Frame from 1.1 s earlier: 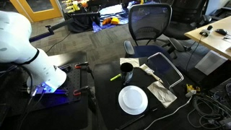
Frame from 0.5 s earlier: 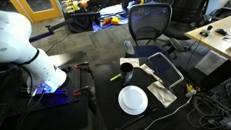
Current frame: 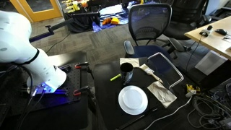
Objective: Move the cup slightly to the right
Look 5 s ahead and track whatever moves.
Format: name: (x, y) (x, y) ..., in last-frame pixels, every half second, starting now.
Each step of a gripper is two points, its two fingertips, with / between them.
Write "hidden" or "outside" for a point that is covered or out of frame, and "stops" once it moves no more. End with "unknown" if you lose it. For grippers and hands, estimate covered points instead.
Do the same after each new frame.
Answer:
gripper: outside (104, 14)/(94, 11) (113, 31)/(101, 27) (113, 34)/(101, 30) (121, 34)/(108, 32) (133, 46)/(118, 43) (138, 57)/(123, 53) (139, 66)/(125, 62) (140, 70)/(126, 65) stops

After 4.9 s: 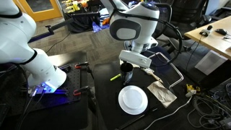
black cup: (127, 74) (127, 74) (127, 74) (127, 74) (126, 74) (130, 73) (134, 73) (139, 73) (143, 74) (145, 75) (146, 74)
gripper: (139, 71)/(126, 66) (139, 71)/(126, 67) (138, 73)/(125, 69) (136, 74)/(124, 70) (132, 73)/(128, 72) (132, 73)/(130, 72) (137, 72)/(136, 72) (145, 74)/(144, 73) (150, 76)/(149, 75) (155, 77)/(149, 74) (157, 78)/(145, 71)

